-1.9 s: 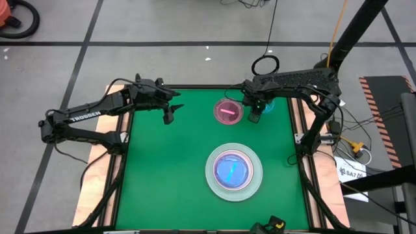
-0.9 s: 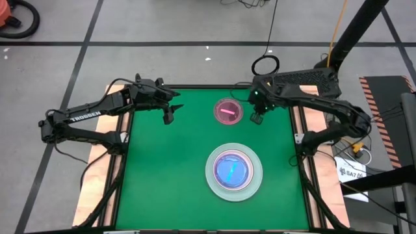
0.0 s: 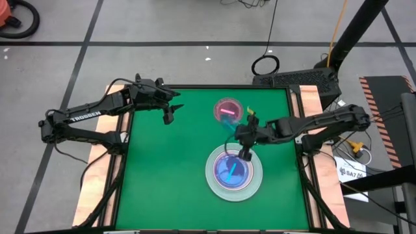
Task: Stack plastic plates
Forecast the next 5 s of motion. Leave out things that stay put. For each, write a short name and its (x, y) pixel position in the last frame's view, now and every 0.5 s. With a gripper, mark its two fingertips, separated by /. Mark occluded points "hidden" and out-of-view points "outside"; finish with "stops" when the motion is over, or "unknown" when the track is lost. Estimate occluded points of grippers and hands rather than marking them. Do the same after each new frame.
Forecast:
translucent blue plate: (234, 121) (230, 142) (227, 157) (229, 162) (230, 166) stops
robot's left gripper: (181, 94)/(184, 105) (181, 94)/(184, 105) (180, 95)/(183, 105) (181, 94)/(184, 105) (181, 94)/(184, 105) (183, 96)/(186, 106) (188, 99)/(192, 109) (205, 101)/(208, 110) (216, 99)/(220, 105) (216, 96)/(221, 101) (213, 98)/(218, 104)
robot's right gripper: (235, 139)/(235, 139) (226, 161)/(226, 161) (230, 167)/(230, 167) (230, 178)/(230, 175) (234, 177)/(234, 171) (232, 168)/(231, 164) (233, 151)/(233, 148) (242, 132)/(242, 129) (244, 131)/(244, 128) (247, 127)/(247, 124) (247, 127)/(247, 124)

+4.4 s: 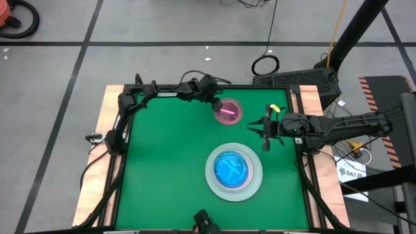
translucent pink plate: (228, 111) (226, 110) (224, 109) (221, 109) (213, 110) (205, 111) (202, 111) (202, 112) (203, 114) (206, 119) (208, 124)
robot's left gripper: (215, 96)/(220, 101) (214, 96)/(219, 101) (212, 100)/(217, 106) (207, 103)/(212, 109) (206, 103)/(212, 109) (192, 103)/(197, 110) (191, 99)/(196, 106) (190, 101)/(195, 107) (193, 105)/(194, 106) (198, 105)/(199, 106) (202, 110)/(203, 111)
robot's right gripper: (246, 127)/(247, 125) (247, 127)/(247, 124) (247, 127)/(247, 124) (247, 127)/(247, 124) (247, 127)/(247, 124) (247, 127)/(247, 124) (247, 127)/(247, 125) (248, 128)/(248, 126) (248, 126)/(248, 123) (241, 118)/(243, 116) (231, 118)/(235, 114)

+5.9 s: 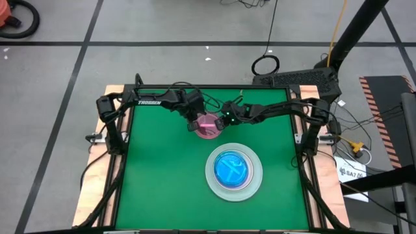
translucent pink plate: (208, 125) (208, 125) (206, 128) (209, 128) (210, 128) (207, 129) (207, 129) (207, 128) (212, 136) (221, 150) (229, 163)
robot's left gripper: (196, 118)/(197, 119) (198, 116)/(198, 117) (195, 110)/(196, 112) (193, 126)/(193, 127) (197, 122)/(198, 124) (197, 127)/(198, 128) (195, 130)/(195, 131) (196, 130)/(196, 131) (193, 125)/(194, 126) (179, 138)/(179, 139) (177, 158)/(176, 159)
robot's right gripper: (219, 120)/(224, 118) (217, 121)/(221, 119) (218, 119)/(218, 119) (218, 116)/(218, 116) (220, 115)/(221, 114) (221, 124)/(226, 121) (218, 125)/(223, 123) (215, 124)/(218, 122) (216, 120)/(216, 120) (228, 130)/(228, 130) (236, 153)/(237, 152)

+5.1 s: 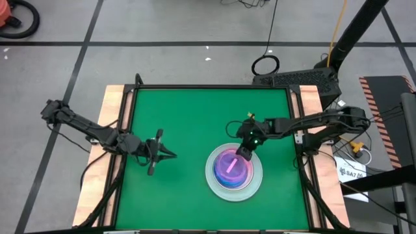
robot's left gripper: (177, 157)/(177, 158) (177, 146)/(177, 148) (166, 135)/(166, 136) (163, 128)/(163, 130) stops
robot's right gripper: (235, 153)/(236, 152) (234, 149)/(236, 143) (242, 139)/(241, 131) (248, 142)/(247, 135) (237, 152)/(237, 150) (227, 162)/(227, 162) (229, 167)/(229, 167) (249, 151)/(249, 151) (250, 149)/(250, 149) (247, 146)/(247, 146) (246, 145)/(246, 145)

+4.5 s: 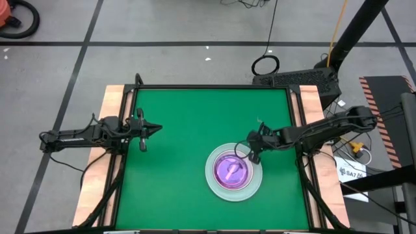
translucent blue plate: (231, 170) (233, 167) (234, 165) (235, 162) stops
translucent pink plate: (231, 170) (233, 167) (234, 165) (235, 162) stops
large grey-green plate: (234, 172) (235, 169) (236, 166) (237, 163) stops
pale pink plate: (233, 170) (235, 167) (235, 164) (236, 162) stops
translucent blue-violet plate: (231, 170) (233, 167) (234, 165) (235, 162) stops
robot's right gripper: (248, 144)/(248, 144) (246, 147)/(246, 147) (242, 134)/(242, 134) (247, 137)/(247, 137) (256, 138)/(256, 138) (256, 138)/(256, 138) (261, 125)/(261, 124) (260, 139)/(260, 138) stops

